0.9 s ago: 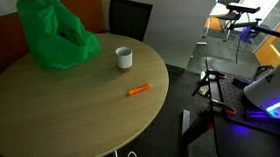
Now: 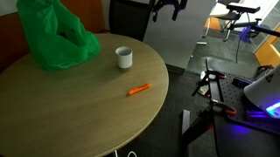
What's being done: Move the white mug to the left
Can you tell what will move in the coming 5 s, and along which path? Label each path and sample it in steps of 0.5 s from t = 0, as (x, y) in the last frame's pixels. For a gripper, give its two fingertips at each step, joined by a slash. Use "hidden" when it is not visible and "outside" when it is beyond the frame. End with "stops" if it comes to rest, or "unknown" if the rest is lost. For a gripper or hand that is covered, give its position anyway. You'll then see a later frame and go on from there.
white mug: (124, 58) (124, 58) (124, 58) (124, 58) (124, 58) (124, 58) (124, 58) (122, 59) (119, 59) (116, 75) (115, 86)
gripper: (172, 20)/(155, 21) (160, 38)/(143, 40) (149, 43)/(133, 44) (149, 44)/(132, 45) (142, 44)/(126, 45) (139, 56)/(124, 58) (135, 61)/(128, 62) (130, 59)/(129, 59) (128, 60)/(126, 61) (123, 77)/(121, 77) (125, 86)/(123, 86)

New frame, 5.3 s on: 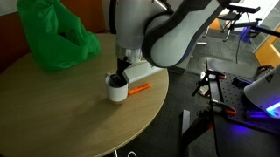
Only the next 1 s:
gripper: (126, 87)/(124, 87) (127, 81)/(118, 85) (136, 58)/(117, 62)

